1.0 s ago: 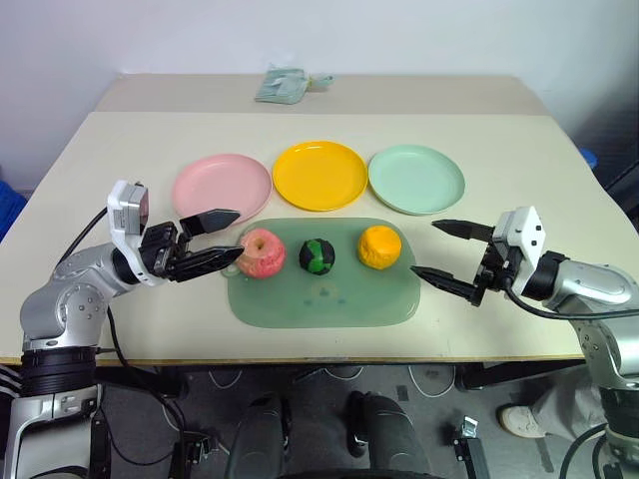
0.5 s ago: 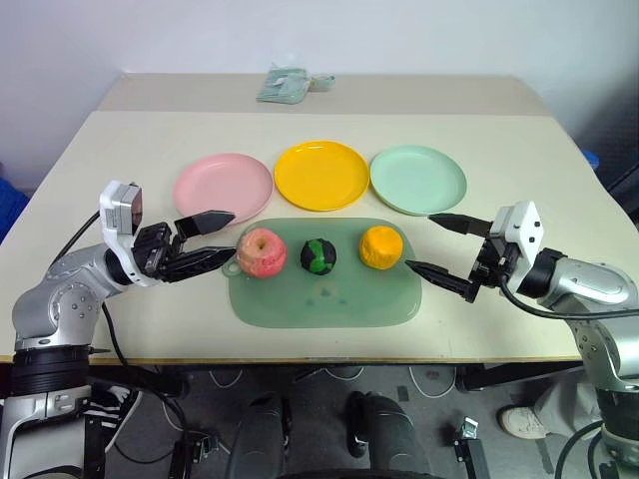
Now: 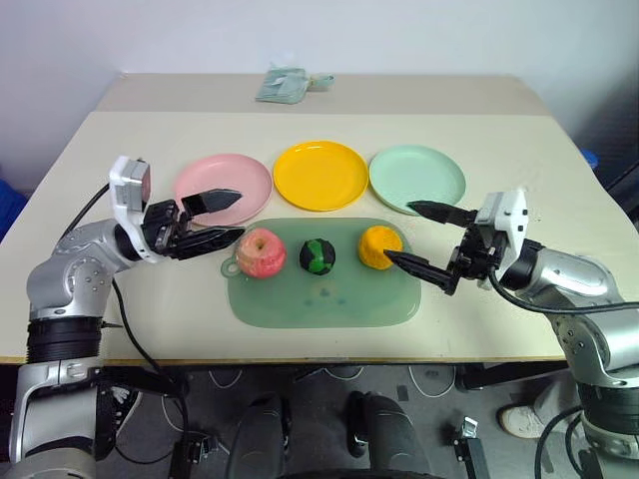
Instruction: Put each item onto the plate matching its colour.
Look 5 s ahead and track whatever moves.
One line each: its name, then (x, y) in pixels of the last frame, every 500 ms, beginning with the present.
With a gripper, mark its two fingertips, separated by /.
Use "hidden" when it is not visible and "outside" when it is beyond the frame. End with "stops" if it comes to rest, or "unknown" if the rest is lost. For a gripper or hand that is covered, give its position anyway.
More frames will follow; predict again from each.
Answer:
red apple: (261, 252) (261, 252) (261, 249) (233, 179) (207, 163) (246, 170) (220, 169) (197, 168) (184, 183) stops
green and black toy watermelon: (318, 256) (318, 256) (318, 256) (318, 256) (318, 256) (318, 256) (312, 256) (312, 256) (311, 254) (309, 239) (415, 154)
left gripper: (243, 195)/(246, 230) (254, 209)/(263, 245) (271, 222)/(277, 255) (227, 152)/(251, 172) (192, 137)/(228, 149) (220, 129)/(243, 157) (246, 196)/(248, 233) (230, 214)/(231, 254) (232, 214)/(234, 254) (234, 202)/(239, 239) (244, 182)/(261, 217)
right gripper: (406, 205)/(383, 251) (388, 214)/(367, 266) (392, 212)/(370, 264) (401, 173)/(370, 227) (378, 164)/(343, 208) (375, 181)/(346, 228) (342, 206)/(316, 249) (320, 229)/(297, 269) (311, 238)/(295, 273) (312, 224)/(295, 249) (416, 137)/(401, 163)

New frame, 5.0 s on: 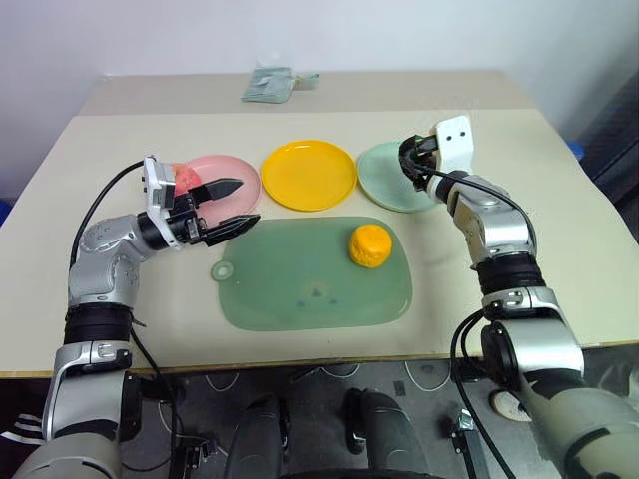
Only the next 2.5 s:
green and black toy watermelon: (415, 154) (379, 176) (382, 176) (384, 177) (384, 177) hidden
yellow-orange fruit: (370, 245) (368, 246) (369, 244) (369, 242) (330, 180) (323, 185)
left gripper: (244, 182)/(261, 217) (242, 197)/(252, 233) (242, 198)/(251, 233) (243, 199)/(250, 233) (225, 170)/(255, 193) (241, 185)/(267, 212)
right gripper: (416, 137)/(401, 163) (413, 129)/(377, 148) (397, 176)/(366, 198) (381, 224)/(354, 249) (341, 167)/(315, 189) (347, 134)/(315, 159)

